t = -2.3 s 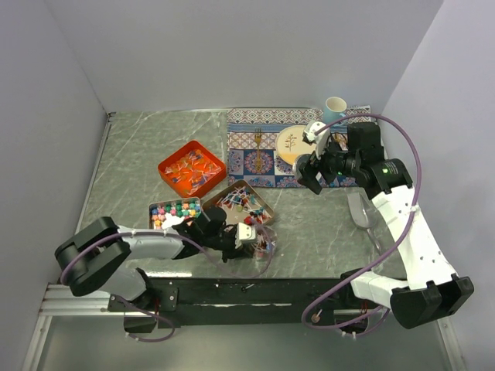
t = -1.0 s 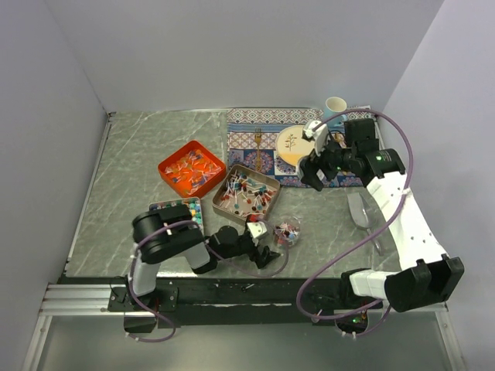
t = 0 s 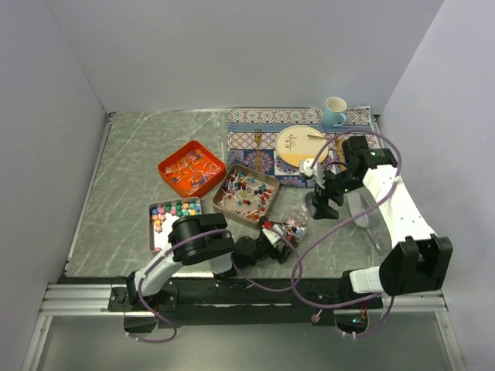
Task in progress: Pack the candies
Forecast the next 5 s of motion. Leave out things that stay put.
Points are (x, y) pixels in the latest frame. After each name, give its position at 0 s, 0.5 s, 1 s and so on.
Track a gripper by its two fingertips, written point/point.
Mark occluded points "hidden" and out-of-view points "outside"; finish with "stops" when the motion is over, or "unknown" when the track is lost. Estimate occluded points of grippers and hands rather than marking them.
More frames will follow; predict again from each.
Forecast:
round silver jar lid: (314, 203) (301, 220) (294, 222) stops
robot's right gripper: (313, 217)/(314, 193) (306, 239)/(295, 216) (300, 233)/(290, 211) (299, 234)/(288, 212) (297, 236)/(287, 212) (297, 237)/(289, 213) (298, 238)/(291, 213) (317, 252)/(311, 228) (328, 233)/(327, 208) (312, 233)/(301, 210) (306, 231)/(294, 209)

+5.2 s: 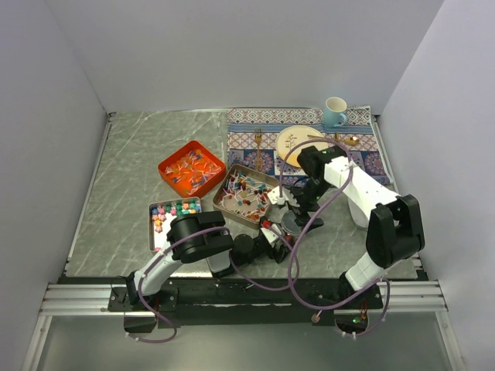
round silver jar lid: (293, 222) (295, 227) (298, 227) (299, 227) (299, 228) stops
robot's right gripper: (302, 233)/(290, 211) (305, 242)/(293, 219) (323, 255)/(316, 231) (315, 200)/(315, 200) (295, 238)/(295, 238) (315, 211)/(318, 188) (317, 238)/(303, 213) (309, 237)/(291, 216) (309, 238)/(289, 219) (303, 241)/(291, 220) (292, 246)/(293, 221)

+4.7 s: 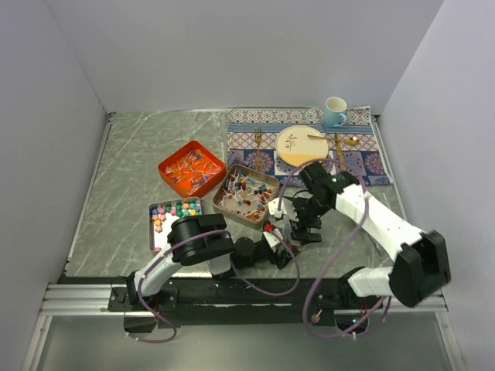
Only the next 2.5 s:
clear candy jar: (295, 234) (295, 234) (303, 230) (307, 229) stops
round silver jar lid: (296, 230) (295, 230) (305, 225) (309, 224) stops
robot's left gripper: (286, 234)/(297, 253) (286, 234)/(297, 253) (293, 244)/(293, 244) (291, 240)/(298, 254) (270, 235)/(282, 258) (230, 137)/(254, 147)
robot's right gripper: (300, 244)/(293, 221) (293, 246)/(294, 221) (321, 247)/(321, 222) (337, 233)/(336, 208) (327, 198)/(335, 173) (335, 164)/(363, 161)

